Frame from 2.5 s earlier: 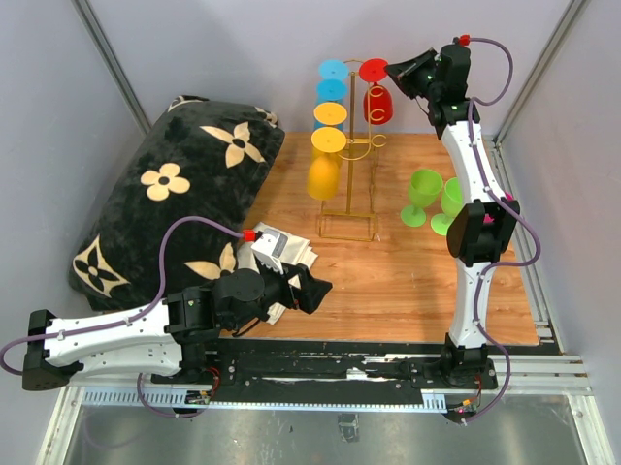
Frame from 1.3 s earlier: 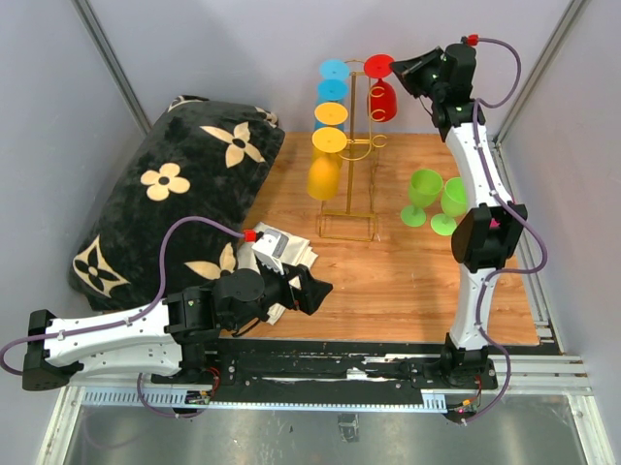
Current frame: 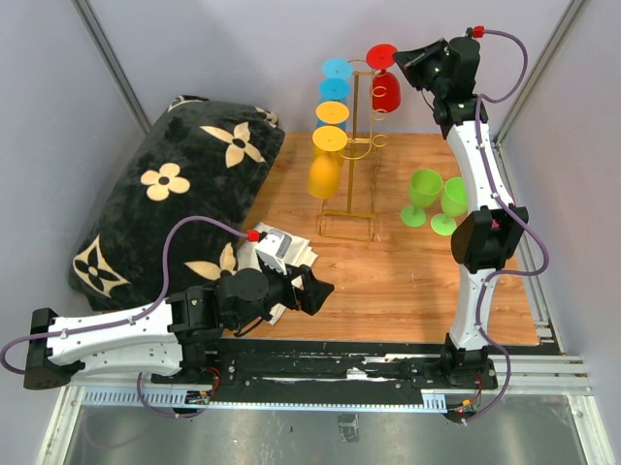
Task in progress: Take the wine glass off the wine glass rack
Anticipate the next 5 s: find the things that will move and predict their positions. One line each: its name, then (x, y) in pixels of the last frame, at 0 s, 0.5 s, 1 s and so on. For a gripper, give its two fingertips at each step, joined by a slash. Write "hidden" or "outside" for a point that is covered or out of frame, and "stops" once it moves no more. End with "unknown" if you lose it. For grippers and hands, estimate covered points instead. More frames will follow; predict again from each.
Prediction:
red wine glass: (384, 81) (387, 85) (388, 87) (388, 89) (389, 90) (391, 91) (406, 89) (432, 97) (456, 156) (415, 214) (380, 250)
robot's left gripper: (303, 270)/(333, 284) (303, 270)/(333, 283) (302, 270)/(333, 284) (302, 270)/(333, 283) (302, 270)/(332, 283) (303, 270)/(334, 283) (304, 271)/(334, 284) (304, 271)/(333, 283) (301, 269)/(329, 281) (304, 268)/(332, 279) (312, 263)/(338, 269)
robot's right gripper: (397, 55)/(397, 56) (399, 60)/(399, 60) (398, 61)/(398, 61) (398, 64)/(398, 64) (398, 64)/(399, 64) (401, 63)/(401, 64) (412, 61)/(412, 61) (436, 74)/(437, 74) (463, 149)/(464, 149) (417, 207)/(417, 207) (385, 231)/(385, 231)

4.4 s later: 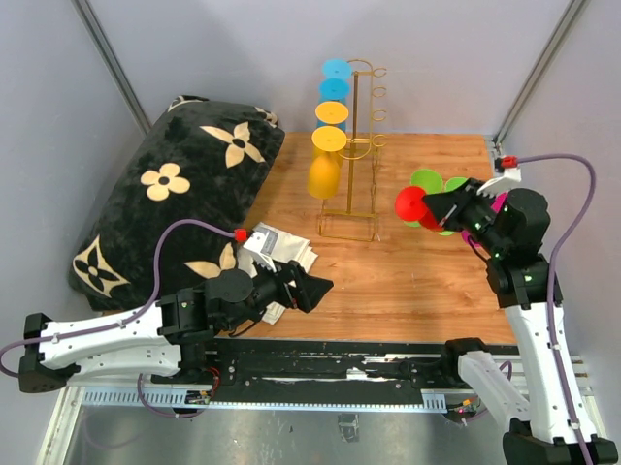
red wine glass: (420, 207) (384, 249) (355, 257) (341, 259) (337, 256) (335, 256) (335, 255) (335, 251) (324, 259) (329, 276) (337, 284)
robot's left gripper: (304, 269)/(332, 280) (310, 264)/(336, 273) (318, 267)/(335, 267) (329, 269)/(339, 271) (333, 270)/(336, 271) (335, 273)/(335, 273) (333, 274)/(335, 274) (339, 272)/(341, 273) (335, 279)/(336, 279) (335, 317)/(336, 318) (339, 328)/(339, 329)
robot's right gripper: (425, 196)/(426, 197) (388, 231)/(389, 231) (363, 241)/(363, 240) (346, 250)/(346, 249) (345, 248)/(346, 247) (342, 253)/(343, 251) (340, 255)/(340, 255) (341, 253)/(341, 253) (349, 249)/(357, 230) (374, 227)/(398, 213) (354, 240)/(375, 226)

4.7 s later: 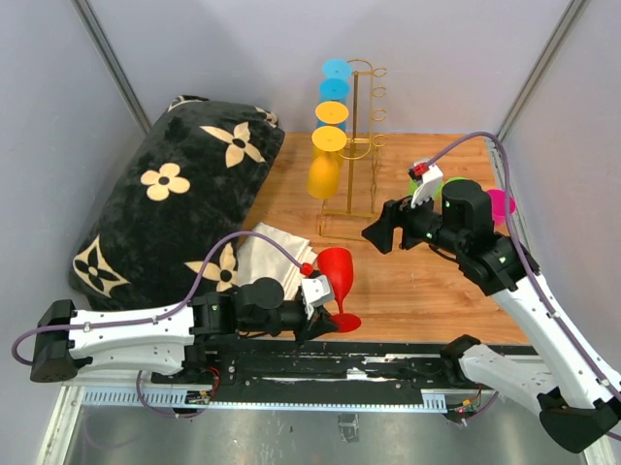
red wine glass: (337, 283) (337, 285) (337, 287) (338, 289) (338, 289) (339, 290) (340, 291) (341, 292) (345, 287) (386, 266) (411, 249)
robot's left gripper: (339, 326)/(339, 326) (333, 333)/(333, 334) (327, 337)/(327, 338) (321, 338)/(321, 339) (320, 338)/(320, 338) (321, 338)/(321, 339) (321, 339)/(321, 340) (321, 335)/(321, 338) (320, 305)/(325, 347) (314, 286)/(330, 324) (308, 280)/(333, 303)
robot's right gripper: (364, 231)/(389, 220) (350, 244)/(367, 233) (339, 262)/(343, 255) (335, 266)/(336, 263) (335, 266)/(336, 263) (337, 268)/(337, 264) (337, 269)/(337, 267) (338, 268)/(338, 266) (342, 272)/(342, 271) (370, 255)/(370, 254) (413, 239)/(414, 238)

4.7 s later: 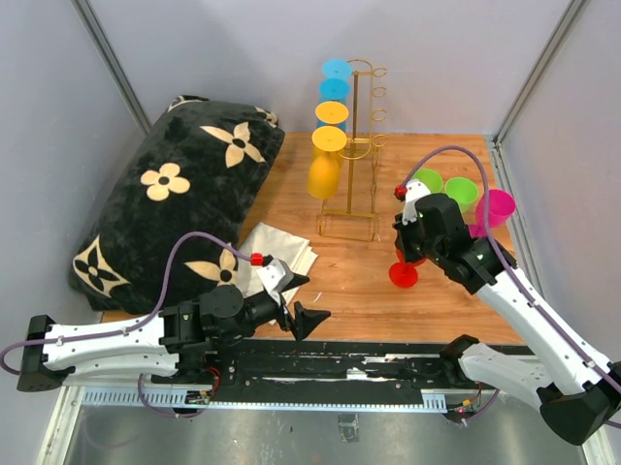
red wine glass: (409, 255) (412, 243) (414, 232) (415, 223) stops
robot's left gripper: (309, 279)/(331, 310) (310, 276)/(337, 295) (305, 273)/(332, 284) (306, 277)/(335, 289) (306, 278)/(335, 290) (306, 278)/(335, 290) (307, 277)/(335, 289) (307, 277)/(336, 289) (291, 245)/(320, 247) (283, 184)/(307, 177) (295, 155)/(314, 145)
robot's right gripper: (398, 242)/(399, 242) (415, 230)/(416, 230) (404, 221)/(405, 221) (407, 206)/(408, 206) (401, 207)/(403, 207) (399, 207)/(404, 206) (398, 205)/(406, 204) (409, 204)/(423, 203) (407, 215)/(433, 213) (392, 232)/(425, 228) (393, 238)/(424, 235)

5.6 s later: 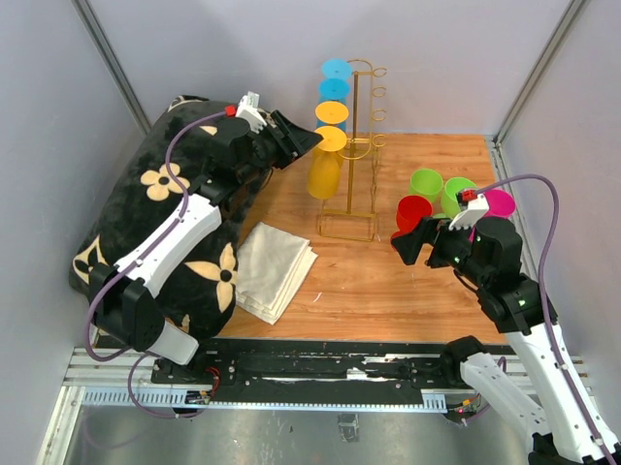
yellow wine glass: (326, 164) (326, 164) (326, 164) (327, 162) (323, 158) (316, 152) (317, 151) (317, 151) (316, 152) (313, 150) (307, 147)
robot's left gripper: (307, 145)/(320, 136) (309, 140)/(317, 134) (309, 140)/(317, 135) (314, 140)/(319, 136) (316, 135)/(317, 134) (315, 130)/(316, 130) (315, 129)/(315, 128) (314, 129)/(314, 129) (312, 129)/(312, 129) (310, 128)/(311, 127) (306, 123)/(307, 123)

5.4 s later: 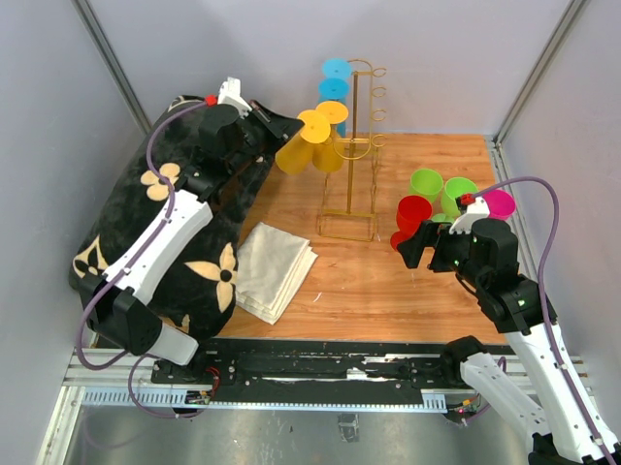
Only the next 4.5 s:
yellow wine glass: (302, 143) (290, 173) (301, 217) (326, 244) (333, 248) (336, 247) (341, 245) (345, 243) stops
robot's left gripper: (300, 121)/(300, 121) (286, 154)/(286, 154) (313, 217)/(313, 217) (331, 240)/(332, 240) (335, 240)/(335, 240) (336, 239)/(337, 239) (337, 245)/(342, 247) (342, 251)/(346, 253) (345, 251)/(347, 252) (346, 255)/(346, 255)
robot's right gripper: (400, 244)/(434, 244) (398, 241)/(430, 240) (383, 234)/(406, 233) (366, 240)/(378, 237) (357, 250)/(362, 248) (356, 246)/(357, 246) (357, 246)/(357, 246) (360, 243)/(360, 243) (361, 241)/(362, 241) (363, 242)/(368, 237)

